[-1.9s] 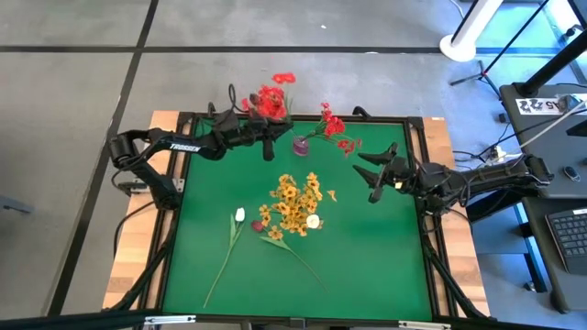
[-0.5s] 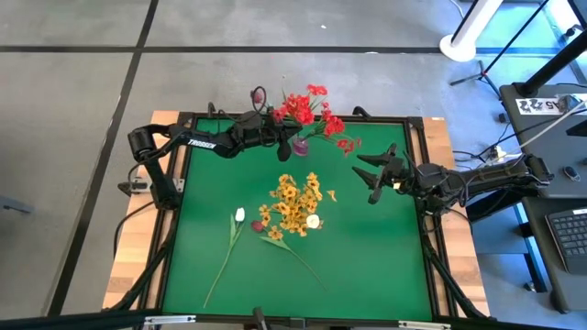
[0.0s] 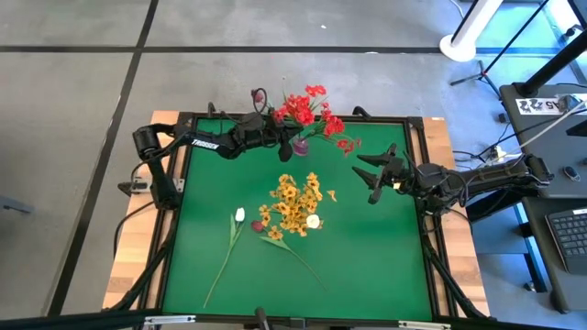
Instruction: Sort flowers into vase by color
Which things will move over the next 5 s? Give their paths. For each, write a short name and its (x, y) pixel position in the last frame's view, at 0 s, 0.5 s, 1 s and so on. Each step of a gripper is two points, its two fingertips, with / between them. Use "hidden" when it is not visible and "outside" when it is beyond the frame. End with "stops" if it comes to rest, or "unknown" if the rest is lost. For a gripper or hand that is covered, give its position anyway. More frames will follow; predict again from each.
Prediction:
white tulip: (229, 247) (229, 247) (229, 247) (229, 247) (229, 247) (229, 247) (229, 247) (229, 247) (228, 246) (224, 232) (229, 188)
red flower bunch: (300, 111) (301, 113) (295, 123) stops
robot's left gripper: (303, 129)/(303, 129) (303, 131)/(304, 133) (301, 132)/(304, 138) (289, 136)/(293, 144) (273, 146)/(278, 156) (242, 182)/(248, 191) (226, 221)/(234, 228) (220, 239)/(230, 246) (220, 245)/(230, 251) (222, 236)/(223, 237) (232, 183)/(232, 183)

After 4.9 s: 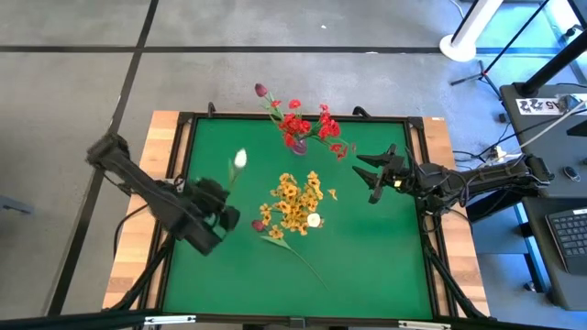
white tulip: (227, 190) (239, 182) (244, 208) (222, 173) (216, 169) (232, 171) (238, 171) (261, 175) (270, 181) (279, 187) (282, 192)
robot's left gripper: (226, 193)/(226, 193) (242, 192)/(242, 192) (258, 209)/(258, 209) (239, 179)/(239, 179) (234, 184)/(234, 184) (251, 186)/(251, 186) (256, 187)/(256, 187) (275, 189)/(275, 189) (282, 196)/(282, 196) (285, 202)/(285, 202) (285, 203)/(285, 203)

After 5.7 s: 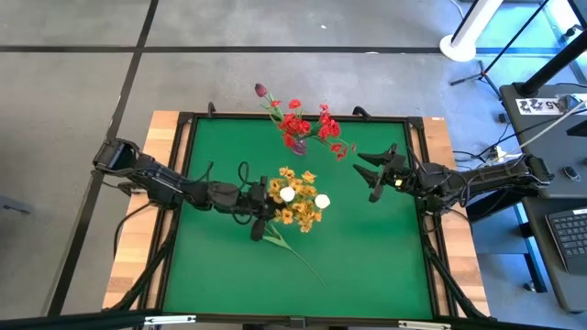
white tulip: (286, 198) (277, 203) (269, 209) stops
robot's left gripper: (291, 208)/(291, 211) (288, 212)/(288, 215) (275, 210)/(275, 215) (273, 207)/(274, 220) (262, 207)/(265, 219) (236, 189)/(240, 201) (232, 177)/(238, 188) stops
robot's right gripper: (354, 164)/(358, 155) (354, 165)/(358, 155) (354, 164)/(358, 154) (354, 164)/(358, 154) (352, 169)/(356, 158) (352, 194)/(351, 181) (336, 224)/(335, 213) (311, 244)/(311, 232) (309, 253)/(311, 242) (293, 257)/(295, 247) (292, 255)/(294, 245)

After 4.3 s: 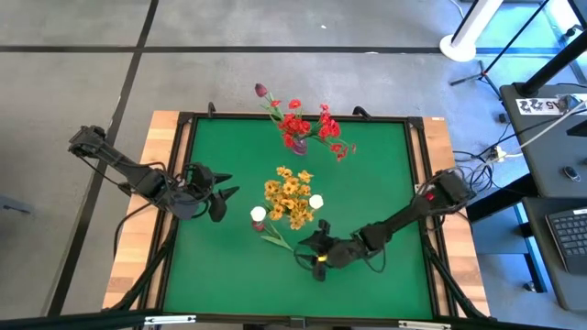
dark pink tulip: (285, 247) (285, 248) (284, 249) (289, 253) (298, 254) (309, 248) (315, 215) (314, 154) (325, 133) (331, 119) (329, 115)
robot's left gripper: (232, 177)/(239, 188) (233, 178)/(239, 189) (233, 178)/(239, 189) (233, 178)/(239, 189) (234, 180)/(240, 190) (234, 177)/(240, 188) (236, 168)/(242, 181) (241, 155)/(247, 170) (248, 134)/(253, 148) (273, 122)/(274, 136) (313, 116)/(313, 131)
robot's right gripper: (297, 255)/(299, 244) (289, 260)/(291, 249) (294, 256)/(296, 246) (303, 259)/(303, 258) (313, 252)/(313, 252) (321, 246)/(321, 246) (338, 211)/(338, 211) (325, 151)/(325, 151) (340, 130)/(340, 130) (333, 128)/(333, 128) (332, 126)/(332, 126)

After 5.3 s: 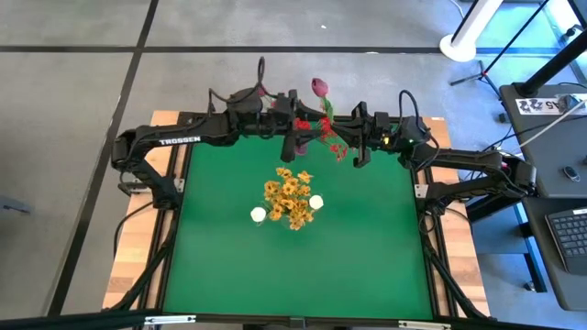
dark pink tulip: (327, 112) (322, 114) (316, 115) (313, 116) (313, 114) (313, 112) (313, 114) (311, 118) (310, 123) (311, 126) (304, 115)
robot's left gripper: (325, 118)/(324, 133) (326, 113)/(327, 128) (325, 114)/(326, 128) (312, 106)/(315, 120) (311, 108)/(313, 119) (313, 117)/(313, 117) (313, 118)/(313, 118) (309, 121)/(309, 121) (310, 129)/(310, 129) (310, 131)/(310, 131) (304, 119)/(304, 121)
robot's right gripper: (332, 124)/(332, 124) (329, 123)/(329, 123) (321, 125)/(321, 125) (319, 128)/(319, 128) (319, 128)/(319, 128) (319, 128)/(319, 128) (319, 134)/(319, 127) (316, 141)/(317, 130) (315, 146)/(316, 138) (314, 147)/(314, 144) (313, 139)/(313, 139)

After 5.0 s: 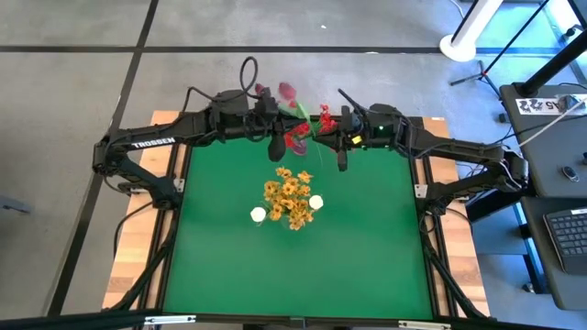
dark pink tulip: (304, 115) (339, 99) (374, 83) (362, 75) (338, 76) (319, 87) (309, 96) (305, 101) (302, 107) (299, 113) (297, 116)
dark pink tulip: (277, 113) (277, 113) (277, 113) (277, 113) (277, 113) (277, 113) (279, 112) (282, 110) (287, 109) stops
red flower bunch: (293, 126) (293, 126) (293, 126) (293, 126) (293, 126) (292, 126) (290, 125) (287, 123) (286, 119) (289, 116) (291, 113)
red flower sprig: (329, 133) (329, 133) (329, 133) (329, 133) (329, 133) (327, 136) (323, 139) (317, 144) (316, 146) (323, 144) (323, 143)
robot's left gripper: (304, 119)/(304, 121) (285, 110)/(287, 117) (283, 111)/(285, 118) (278, 97)/(281, 103) (281, 99)/(284, 104) (281, 100)/(284, 105) (281, 101)/(283, 106) (281, 102)/(283, 107) (281, 107)/(283, 112) stops
robot's right gripper: (313, 139)/(313, 139) (331, 119)/(331, 119) (359, 96)/(359, 96) (352, 87)/(352, 87) (327, 93)/(327, 93) (310, 104)/(310, 104) (303, 114)/(303, 114) (301, 117)/(301, 117) (299, 120)/(299, 120) (299, 125)/(299, 125) (300, 129)/(300, 129)

